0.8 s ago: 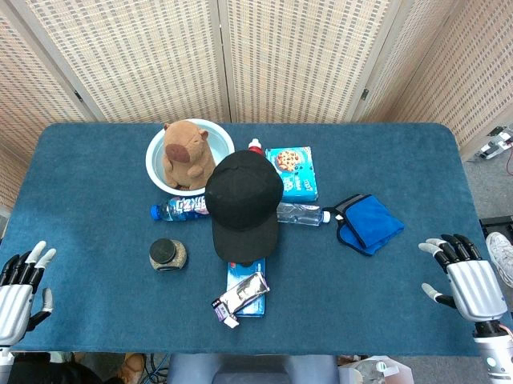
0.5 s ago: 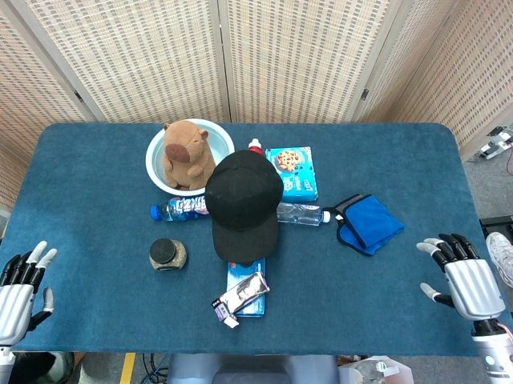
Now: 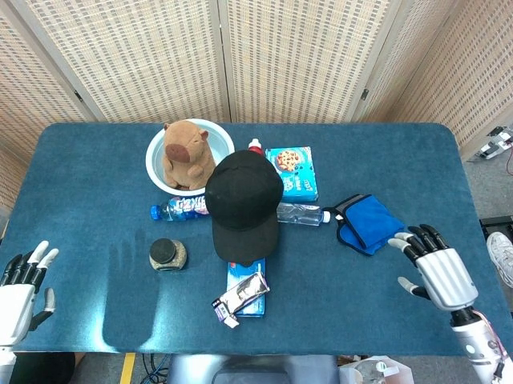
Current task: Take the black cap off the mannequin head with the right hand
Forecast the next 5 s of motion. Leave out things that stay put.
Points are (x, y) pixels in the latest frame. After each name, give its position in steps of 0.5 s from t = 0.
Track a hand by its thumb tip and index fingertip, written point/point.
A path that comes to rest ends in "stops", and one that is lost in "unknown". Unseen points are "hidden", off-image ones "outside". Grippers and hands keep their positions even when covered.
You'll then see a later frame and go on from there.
black baseball cap: (244, 205) (244, 205) (244, 205) (244, 205) (243, 205) (243, 201) (243, 196) (243, 189) (240, 175) (235, 157) (241, 135)
right robot hand: (399, 278)/(389, 241) (335, 269)/(314, 239) (290, 267)/(265, 242) (269, 260)/(246, 242) (256, 256)/(237, 242) (253, 248)/(239, 239) (252, 239)/(238, 229) (251, 225)/(237, 215) (249, 199)/(237, 188) (254, 173)/(244, 161) (272, 149)/(264, 137)

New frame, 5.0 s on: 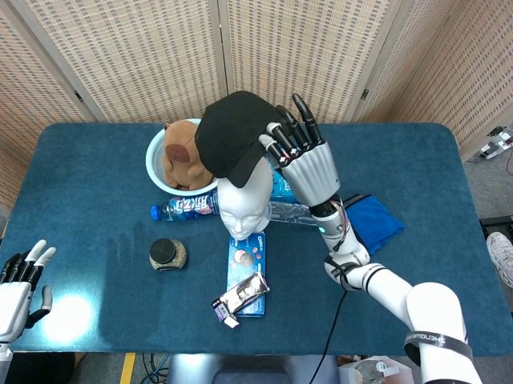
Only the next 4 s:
black baseball cap: (238, 135) (283, 132) (323, 139) (343, 161) (342, 180) (339, 192) (348, 198) (359, 212) (363, 222)
left robot hand: (46, 286)/(54, 248) (50, 287)/(59, 248) (55, 288)/(64, 250) (57, 289)/(67, 252) (56, 290)/(65, 253) (54, 291)/(64, 255) (53, 292)/(62, 255) (54, 293)/(63, 255) (57, 293)/(67, 254)
right robot hand: (269, 150)/(261, 138) (315, 146)/(308, 134) (353, 152)/(347, 139) (365, 169)/(360, 158) (364, 188)/(359, 178) (367, 212)/(361, 195) (376, 232)/(368, 194) (391, 253)/(377, 202) (399, 270)/(381, 220)

